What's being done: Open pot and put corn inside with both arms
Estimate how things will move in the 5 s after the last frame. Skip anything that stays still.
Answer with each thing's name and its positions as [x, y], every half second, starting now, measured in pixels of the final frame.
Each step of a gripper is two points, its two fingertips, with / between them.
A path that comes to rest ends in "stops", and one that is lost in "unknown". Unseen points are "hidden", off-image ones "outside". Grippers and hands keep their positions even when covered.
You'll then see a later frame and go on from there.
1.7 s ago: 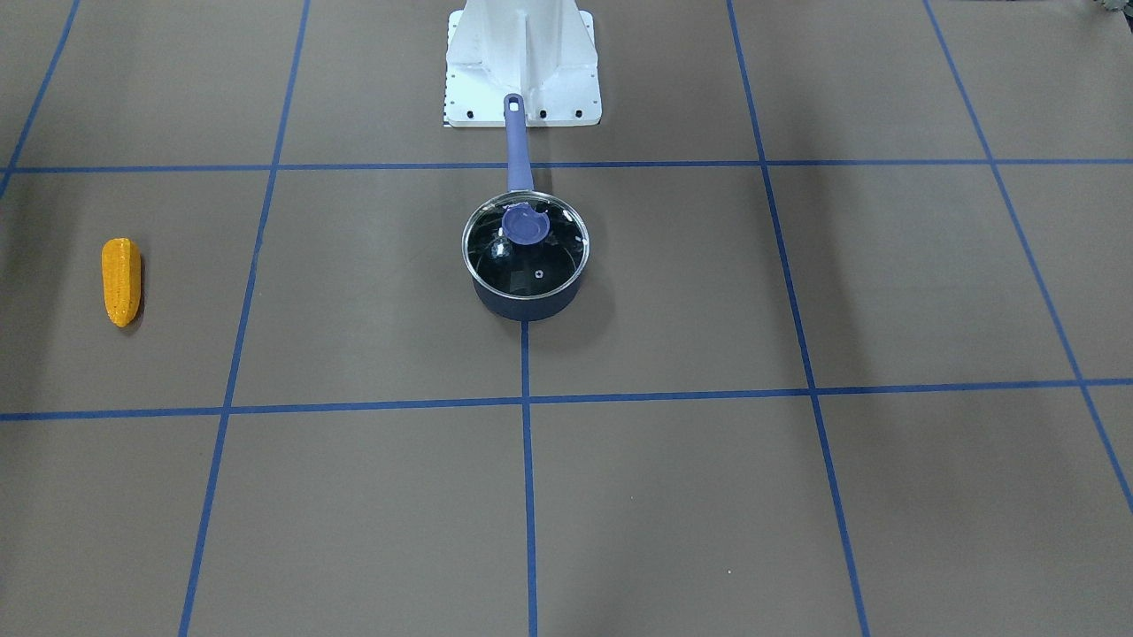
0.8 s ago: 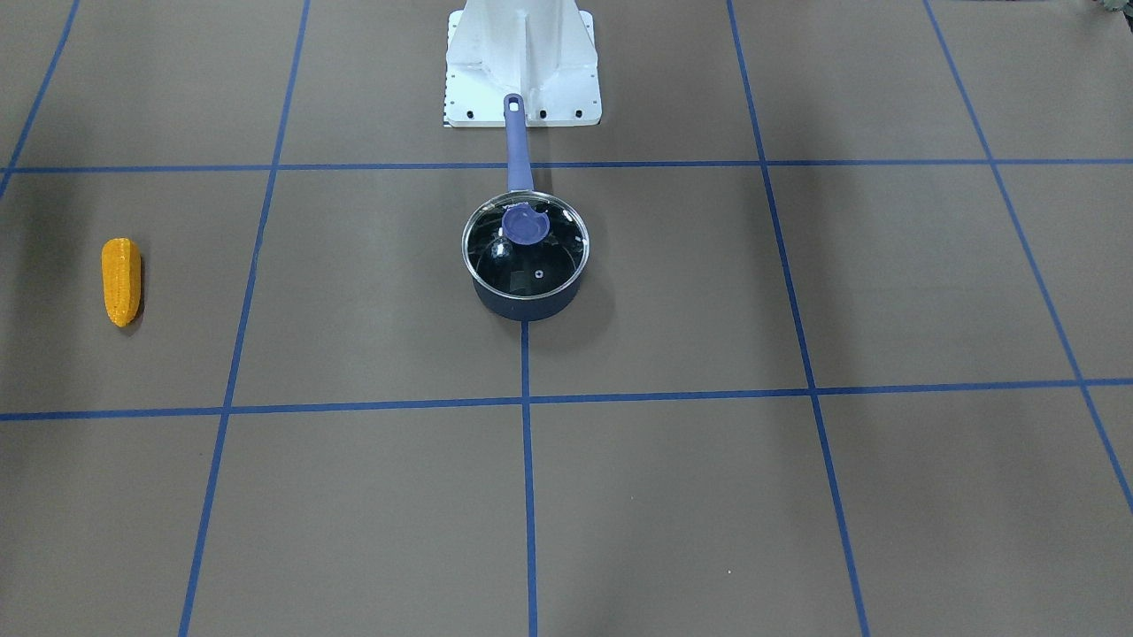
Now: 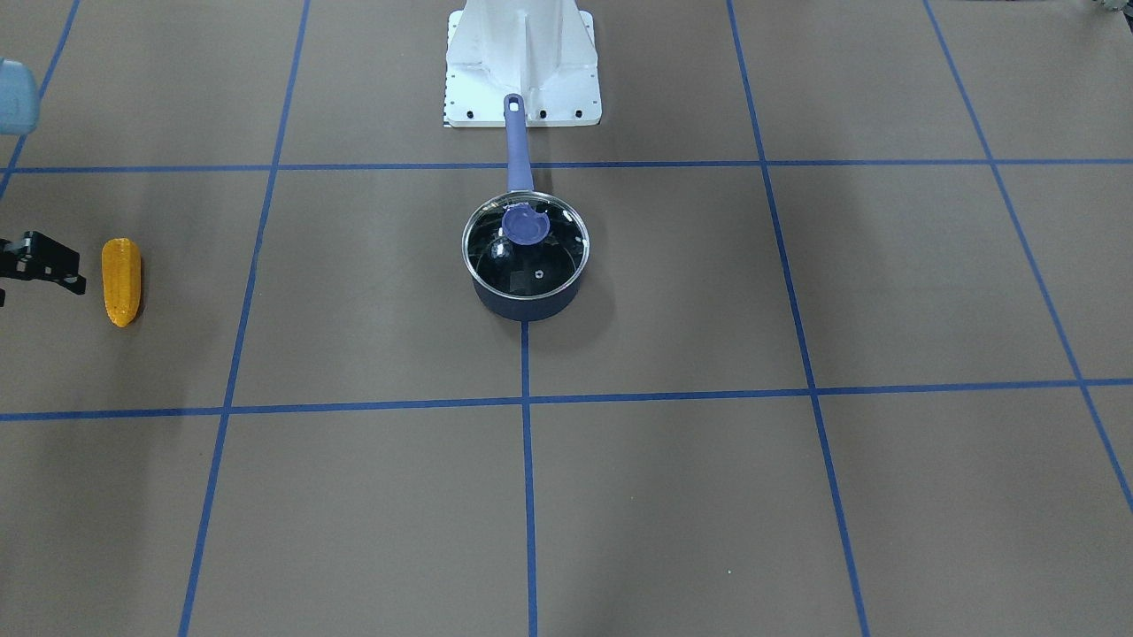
yellow corn cob: [120, 281] [120, 281] [120, 281] [120, 281] [120, 281] [122, 281] [125, 281] [124, 296] [124, 312] [126, 316] [129, 320]
robot's left gripper: outside [1122, 185]/[1058, 197] [996, 191]/[933, 208] [914, 187]/[847, 208] [865, 193]/[797, 217] [851, 200]/[784, 225] [820, 206]/[752, 230] [736, 220]/[668, 242] [655, 216]/[585, 235] [602, 232]/[532, 247] [568, 252]/[501, 262]
robot's right gripper: [82, 285]/[8, 297] [133, 272]/[65, 285] [138, 274]/[71, 288] [148, 271]/[84, 284] [143, 273]/[90, 283] [135, 276]/[107, 282] [140, 275]/[114, 281] [133, 295]/[105, 299] [146, 312]/[116, 317] stops

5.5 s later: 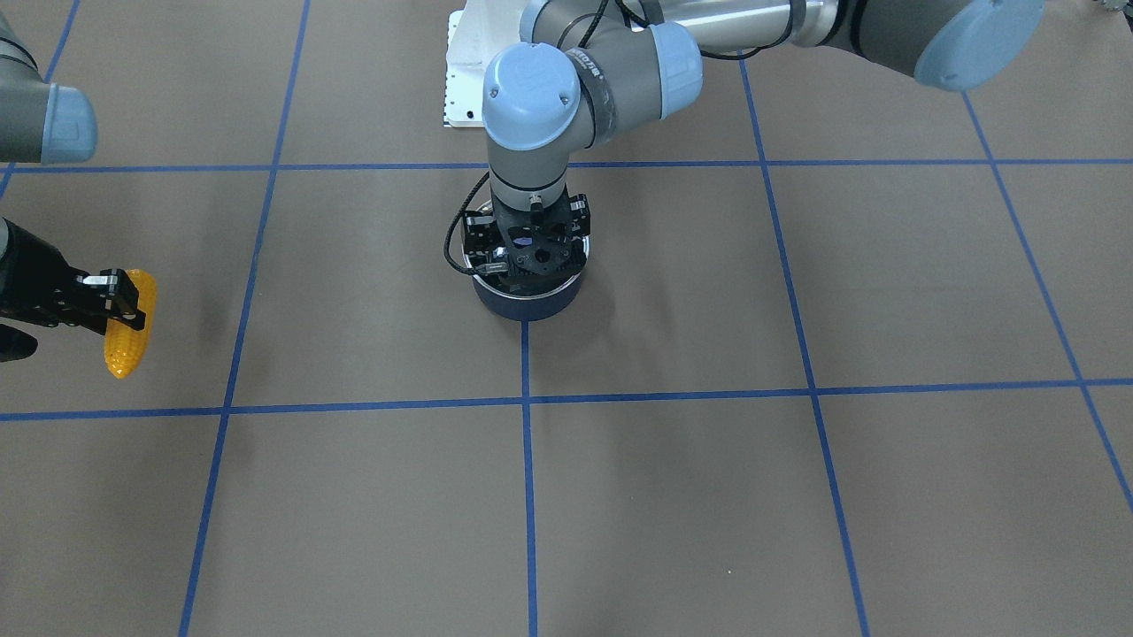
yellow corn cob: [129, 324] [131, 324] [133, 324] [134, 325] [135, 326] [137, 328] [141, 329] [173, 333] [205, 336] [278, 330] [364, 299]
glass lid with blue knob: [526, 242] [526, 242] [526, 242] [526, 242] [527, 242] [528, 242] [535, 241] [577, 218] [620, 196] [695, 193] [763, 222]
robot's left gripper: [558, 244]/[493, 253] [562, 241]/[498, 251] [564, 239]/[500, 250] [558, 232]/[495, 242] [558, 228]/[498, 238] [560, 227]/[507, 235] [554, 227]/[510, 234] [556, 205]/[511, 211] [639, 183]/[593, 184] [740, 183]/[694, 181] [842, 214]/[795, 211]
robot's right gripper: [146, 320]/[116, 325] [147, 320]/[117, 325] [150, 320]/[120, 325] [152, 322]/[122, 327] [152, 324]/[122, 329] [154, 325]/[124, 329] [155, 325]/[125, 330] [168, 331]/[137, 336] [218, 336]/[186, 339] [316, 325]/[284, 327] [428, 292]/[397, 292]

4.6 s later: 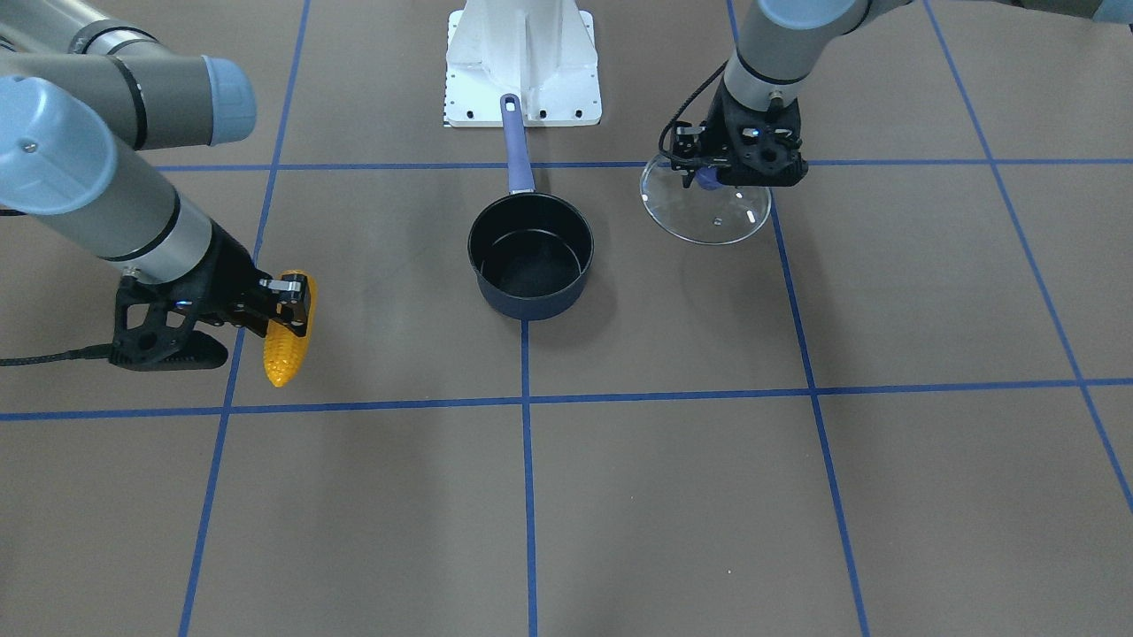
yellow corn cob: [289, 329] [377, 293] [465, 258] [509, 242] [521, 241] [532, 247] [544, 256] stops
glass lid with blue knob: [706, 193] [773, 226] [839, 260] [870, 271] [875, 265] [881, 263] [889, 261] [896, 265] [897, 275] [898, 281] [899, 287]
robot's left gripper: [755, 186]/[709, 184] [852, 222]/[805, 218] [892, 269]/[848, 262] [907, 269]/[863, 262] [907, 261]/[864, 253] [910, 258]/[867, 250] [915, 257]/[872, 250] [925, 259]/[882, 251] [926, 275]/[884, 267] [926, 280]/[884, 272] [927, 285]/[886, 277]
robot's right gripper: [332, 322]/[301, 323] [442, 286]/[411, 286] [510, 248]/[481, 248] [535, 229]/[507, 230] [538, 233]/[512, 234] [543, 239]/[515, 240] [559, 247]/[494, 250] [513, 274]/[439, 281] [313, 323]/[231, 342] [74, 346]/outside outside

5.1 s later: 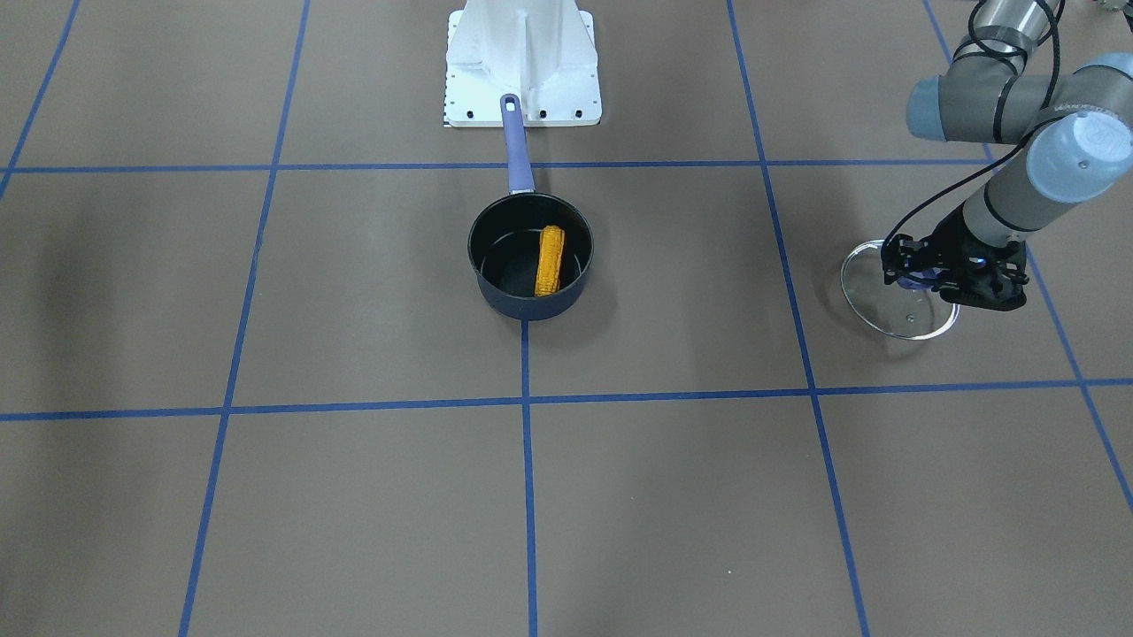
robot's left gripper: [927, 285]/[886, 278] [928, 286]/[887, 280] [926, 292]/[885, 285] [925, 295]/[883, 289] [928, 296]/[882, 290] [970, 300]/[910, 291] [1107, 297]/[1039, 283] outside outside outside outside

